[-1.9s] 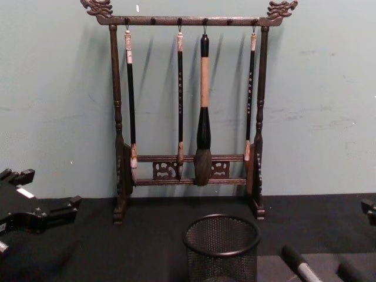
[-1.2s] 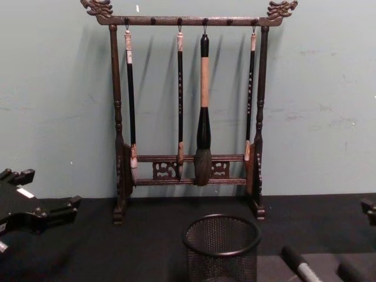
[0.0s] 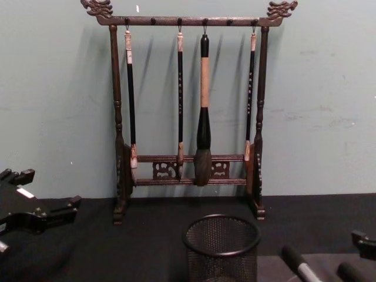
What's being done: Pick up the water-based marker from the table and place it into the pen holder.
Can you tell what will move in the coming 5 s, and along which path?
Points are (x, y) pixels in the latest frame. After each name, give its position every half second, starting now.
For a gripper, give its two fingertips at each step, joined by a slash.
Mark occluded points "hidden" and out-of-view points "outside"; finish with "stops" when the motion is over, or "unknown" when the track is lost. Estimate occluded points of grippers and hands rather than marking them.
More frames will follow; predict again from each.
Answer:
black and silver marker: (356, 274) (356, 274) (356, 274) (356, 274) (356, 274) (356, 274) (356, 274) (357, 274) (357, 274) (360, 272) (362, 245)
robot's right gripper: (358, 238)/outside (354, 259)/outside (352, 277)/outside outside outside outside outside outside outside/(373, 278) outside/(373, 278) (359, 240)/(370, 236)

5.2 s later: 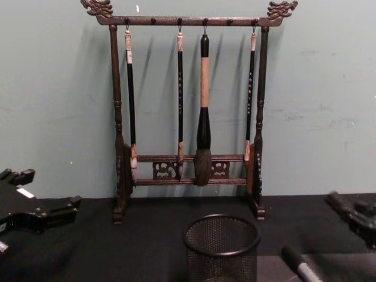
black and silver marker: (363, 228) (318, 195) (273, 163) (239, 161) (215, 172) (208, 177) (205, 185) (205, 211) (206, 236) (205, 241) (205, 241)
robot's right gripper: (348, 215)/(359, 211) (302, 153)/(312, 149) (251, 136)/(261, 131) (217, 139)/(227, 134) (190, 149)/(199, 143) (181, 160)/(191, 154) (181, 160)/(191, 154) (172, 165)/(197, 149) (166, 170)/(204, 145) (195, 163)/(234, 139) (238, 173)/(279, 152)

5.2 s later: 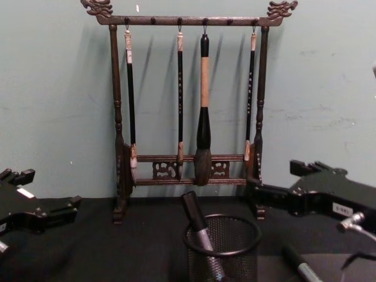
robot's right gripper: (251, 184)/(293, 166) (266, 211)/(310, 194) (271, 233)/(315, 215) (272, 245)/(316, 228) (271, 251)/(316, 236) (271, 259)/(316, 244) (271, 264)/(316, 250) (271, 267)/(315, 253) (270, 267)/(315, 252) (278, 264)/(306, 254) (288, 261)/(299, 257)

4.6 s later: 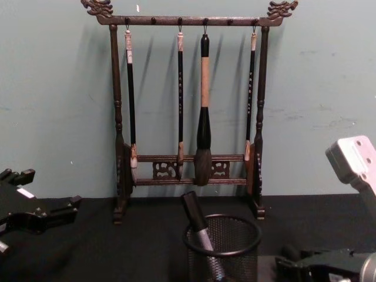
black and silver marker: (305, 270) (300, 270) (307, 256) (286, 212) (246, 159) (222, 161) (220, 165) (220, 166) (225, 240) (215, 241) (215, 241)
robot's right gripper: (281, 263)/(304, 255) (288, 261)/(299, 257) (287, 252)/(298, 249) (271, 174)/(281, 171) (224, 135)/(235, 133) (198, 137)/(209, 135) (196, 139)/(207, 137) (196, 139)/(207, 137) (187, 140)/(214, 135) (178, 142)/(223, 134) (189, 135)/(234, 128)

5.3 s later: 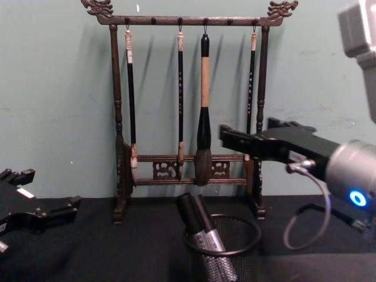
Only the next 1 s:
robot's right gripper: (222, 131)/(268, 123) (271, 179)/(317, 169) (271, 180)/(317, 170)

